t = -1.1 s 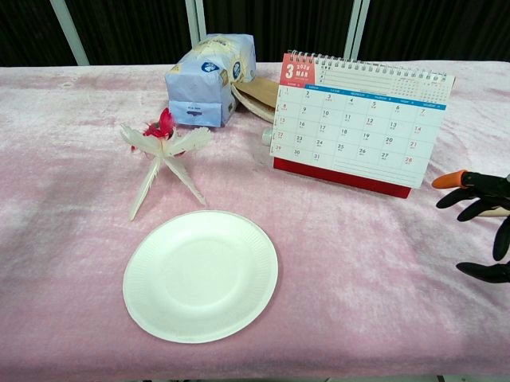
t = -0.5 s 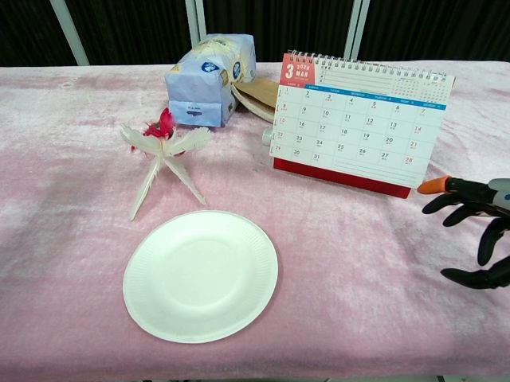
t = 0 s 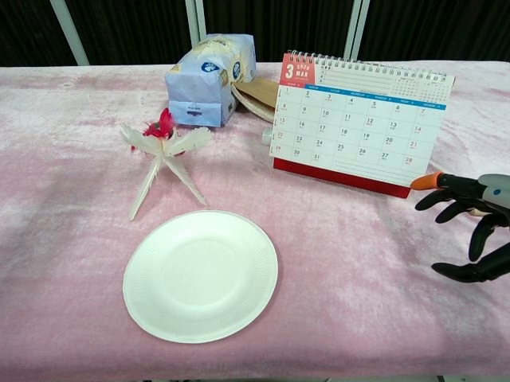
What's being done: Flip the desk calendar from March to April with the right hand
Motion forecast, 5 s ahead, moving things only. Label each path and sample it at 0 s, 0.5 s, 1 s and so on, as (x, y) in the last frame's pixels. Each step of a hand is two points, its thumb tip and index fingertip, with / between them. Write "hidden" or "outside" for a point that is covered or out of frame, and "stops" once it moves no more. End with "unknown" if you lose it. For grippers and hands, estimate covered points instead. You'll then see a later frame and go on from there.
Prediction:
March page of the desk calendar: (359, 119) (359, 119) (359, 119) (359, 118) (359, 118) (358, 119) (352, 113) (354, 66) (365, 31) (373, 52) (371, 64)
right robot hand: (432, 266)/(410, 185) (423, 261)/(406, 185) (420, 255)/(408, 183) (419, 247)/(410, 179) (416, 243)/(409, 178) (410, 238)/(404, 175) (389, 228)/(382, 166) (387, 172)/(376, 111) (405, 76)/(389, 36) (418, 32)/(412, 0) (414, 67)/(422, 0)

